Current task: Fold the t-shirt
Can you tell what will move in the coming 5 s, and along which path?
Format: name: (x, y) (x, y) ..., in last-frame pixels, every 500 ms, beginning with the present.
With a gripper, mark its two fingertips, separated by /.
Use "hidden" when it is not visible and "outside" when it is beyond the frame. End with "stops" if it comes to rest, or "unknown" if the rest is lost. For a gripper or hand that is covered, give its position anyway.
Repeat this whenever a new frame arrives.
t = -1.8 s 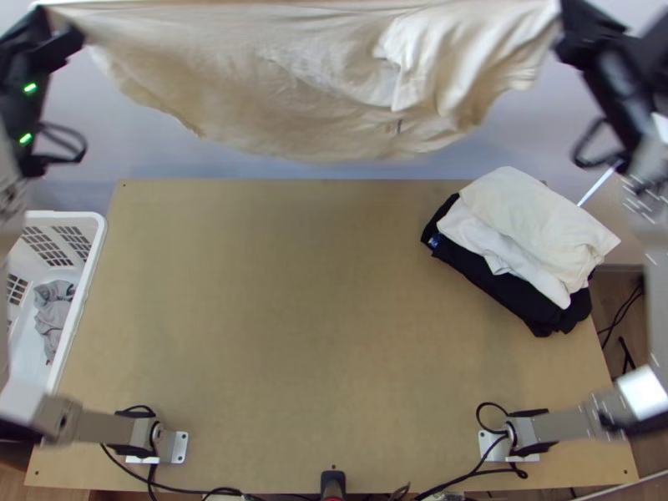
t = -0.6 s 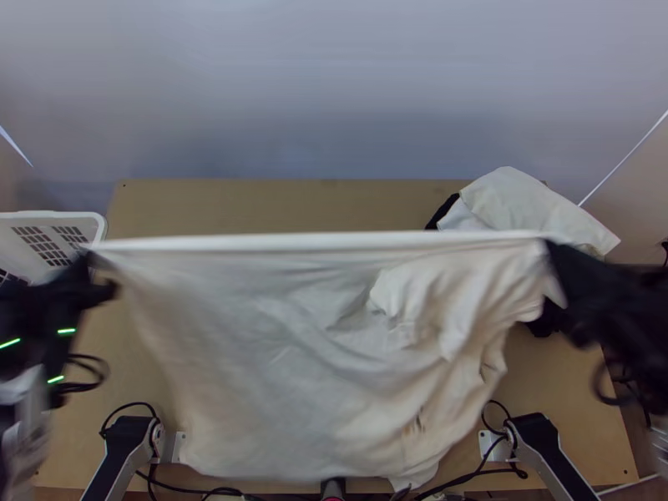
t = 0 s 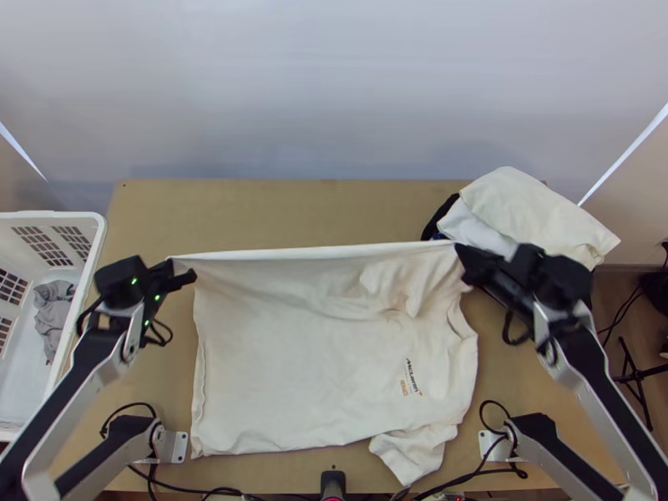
cream t-shirt with McLaren Monaco print: (332, 349) (324, 339) (316, 332) (311, 328) (311, 328) (311, 330) (311, 334) (312, 338) (313, 343) stops
robot's left gripper: (170, 261)/(170, 261) (180, 236)/(180, 236) (173, 232)/(173, 232) (174, 226)/(174, 226) (193, 234)/(193, 234) (185, 247)/(185, 247) (173, 247)/(173, 247) (172, 256)/(172, 256) (184, 288)/(184, 288) (181, 295)/(181, 295) (176, 297)/(176, 297)
robot's right gripper: (455, 242)/(455, 242) (435, 218)/(435, 218) (414, 223)/(414, 223) (402, 210)/(402, 210) (396, 204)/(396, 204) (406, 208)/(406, 208) (404, 226)/(404, 226) (409, 239)/(409, 239) (412, 257)/(412, 257) (411, 270)/(411, 270) (409, 284)/(409, 284)

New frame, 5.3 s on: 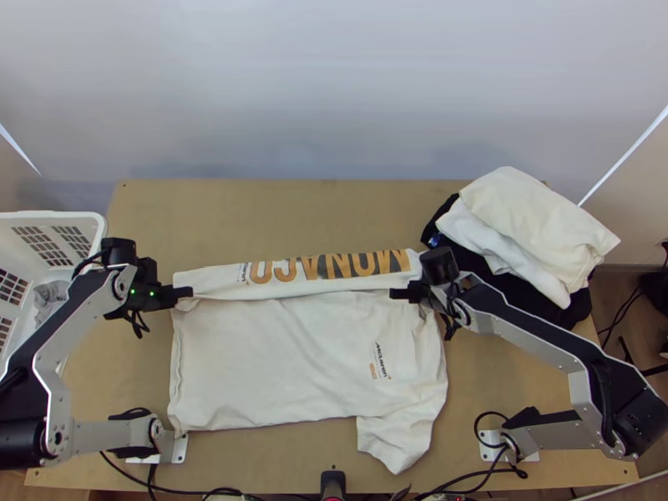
robot's left gripper: (175, 302)/(175, 302) (176, 312)/(176, 312) (160, 305)/(191, 298) (162, 313)/(193, 303) (165, 341)/(197, 328) (160, 341)/(194, 333) (160, 370)/(191, 385) (163, 403)/(179, 436) (172, 406)/(183, 432) (179, 415)/(183, 427) (191, 396)/(193, 403)
robot's right gripper: (411, 287)/(411, 287) (414, 296)/(414, 296) (410, 302)/(441, 302) (434, 370)/(473, 377) (439, 397)/(459, 399) (436, 401)/(450, 402) (433, 399)/(435, 400) (430, 397)/(430, 397) (428, 396)/(429, 396) (428, 395)/(428, 395) (424, 385)/(424, 385)

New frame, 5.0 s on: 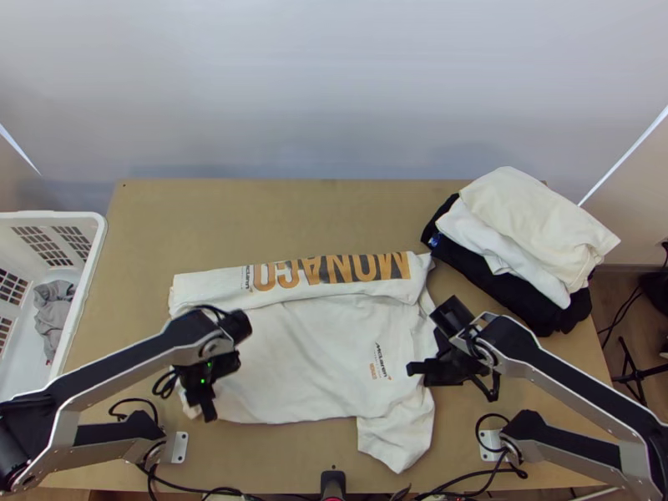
cream t-shirt with McLaren Monaco print: (312, 347) (318, 337) (309, 284) (297, 144) (334, 96) (319, 256) (294, 313) (287, 317) (281, 305) (279, 300) (274, 286)
robot's left gripper: (191, 396)/(193, 403) (208, 357)/(208, 357) (186, 266)/(186, 266) (61, 113)/(61, 113) outside outside (126, 233)/(126, 233) (138, 210)/(138, 210) (154, 202)/(154, 202) (167, 200)/(167, 200) (163, 195)/(163, 195)
robot's right gripper: (424, 385)/(424, 385) (423, 363)/(423, 363) (433, 246)/(433, 246) (484, 51)/(485, 51) outside outside (452, 228)/(452, 228) (428, 220)/(428, 220) (405, 203)/(405, 203) (392, 199)/(392, 199) (394, 186)/(394, 186)

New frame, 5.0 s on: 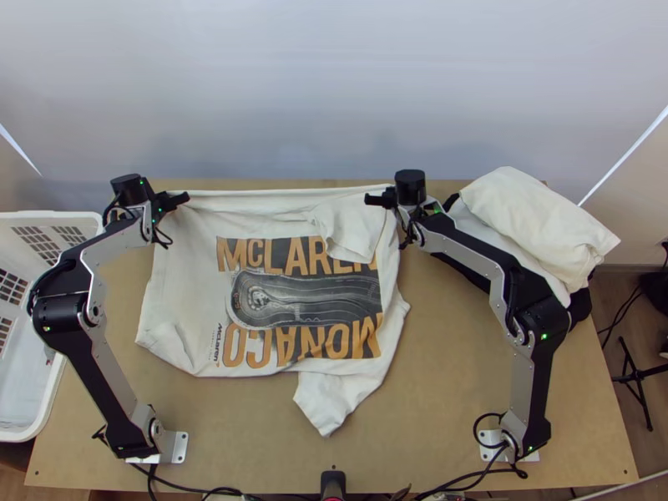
cream t-shirt with McLaren Monaco print: (274, 286) (274, 292) (274, 299) (273, 306) stops
robot's left gripper: (163, 195)/(163, 195) (160, 214)/(160, 214) (152, 238)/(152, 238) (145, 256)/(162, 253) (121, 257)/(150, 252) (120, 264)/(149, 258) (128, 290)/(158, 294) (133, 305)/(162, 315) (129, 312)/(156, 328) (125, 327)/(145, 346) (124, 334)/(144, 350)
robot's right gripper: (394, 186)/(394, 186) (402, 213)/(402, 213) (405, 245)/(405, 245) (388, 263)/(406, 263) (398, 324)/(439, 323) (382, 370)/(419, 366) (368, 380)/(397, 379) (362, 390)/(382, 390) (362, 386)/(370, 386) (368, 378)/(368, 378) (370, 378)/(370, 378)

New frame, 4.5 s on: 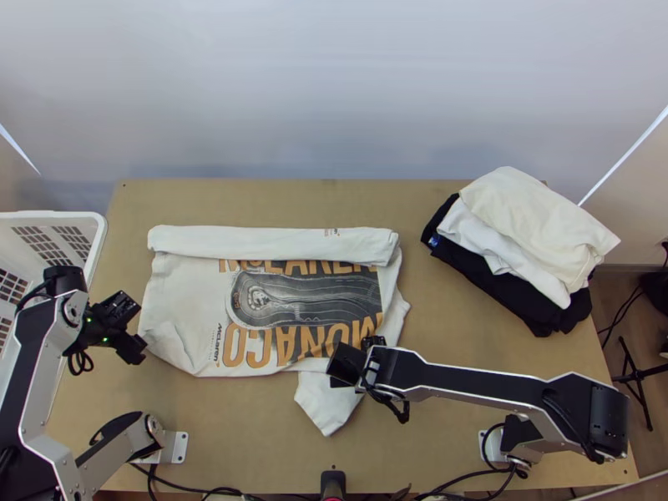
cream t-shirt with McLaren Monaco print: (273, 306) (273, 306) (273, 306) (273, 306) (271, 305) (271, 297) (271, 289) (269, 281) (266, 272) (265, 266) (266, 264)
robot's left gripper: (125, 327)/(145, 347) (125, 334)/(144, 350) (147, 339)/(148, 339) (139, 348)/(139, 348) (129, 361)/(129, 361) (124, 344)/(124, 344) (122, 319)/(122, 319) (115, 294)/(115, 294) (106, 280)/(106, 280) (103, 263)/(103, 263) (110, 251)/(110, 251)
robot's right gripper: (368, 378)/(369, 378) (370, 378)/(370, 378) (372, 378)/(372, 378) (376, 377)/(376, 377) (378, 376)/(378, 376) (378, 358)/(378, 358) (380, 320)/(380, 320) (382, 288)/(382, 288) (380, 264)/(380, 264) (375, 248)/(375, 248) (377, 243)/(377, 243)

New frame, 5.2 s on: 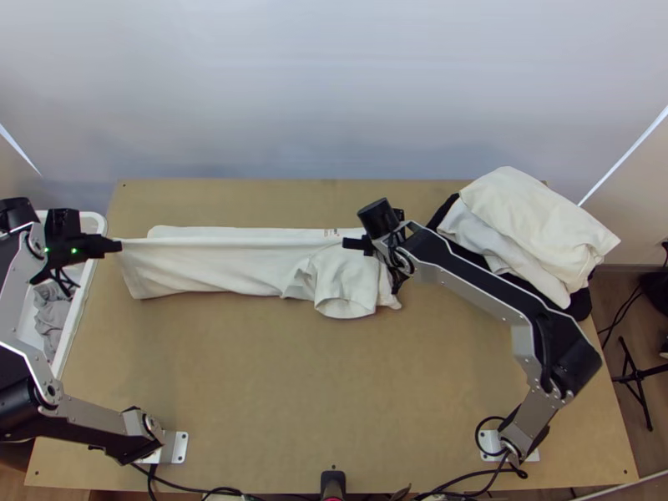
cream t-shirt with McLaren Monaco print: (267, 264) (269, 262) (271, 260) (272, 259) (272, 259) (272, 260) (273, 260) (267, 259) (241, 255) (261, 251) (277, 250)
robot's left gripper: (111, 243)/(111, 243) (127, 230)/(127, 230) (145, 223)/(145, 223) (128, 222)/(153, 221) (117, 237)/(137, 227) (146, 255)/(161, 247) (158, 262)/(173, 256) (188, 262)/(193, 261) (135, 247)/(136, 247) (199, 224)/(200, 223) (277, 229)/(278, 229)
robot's right gripper: (375, 241)/(375, 241) (377, 235)/(377, 235) (377, 231)/(377, 231) (364, 222)/(396, 228) (382, 226)/(420, 235) (385, 231)/(423, 239) (387, 233)/(425, 241) (387, 234)/(425, 242) (396, 232)/(434, 241) (405, 225)/(443, 236) (418, 217)/(456, 230)

